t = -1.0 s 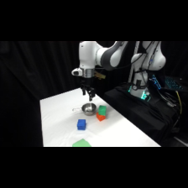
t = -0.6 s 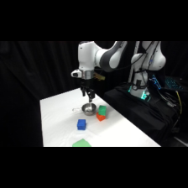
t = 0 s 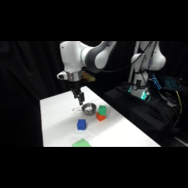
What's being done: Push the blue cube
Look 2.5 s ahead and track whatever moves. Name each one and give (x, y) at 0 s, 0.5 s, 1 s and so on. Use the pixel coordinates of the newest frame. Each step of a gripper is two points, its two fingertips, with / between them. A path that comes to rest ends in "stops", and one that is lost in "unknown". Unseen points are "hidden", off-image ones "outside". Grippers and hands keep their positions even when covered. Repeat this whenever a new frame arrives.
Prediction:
black robot gripper: (76, 98)/(81, 105) (73, 107)/(75, 111) (74, 114)/(75, 115) (78, 120)/(79, 121) (80, 121)/(81, 122) (79, 119)/(80, 120)

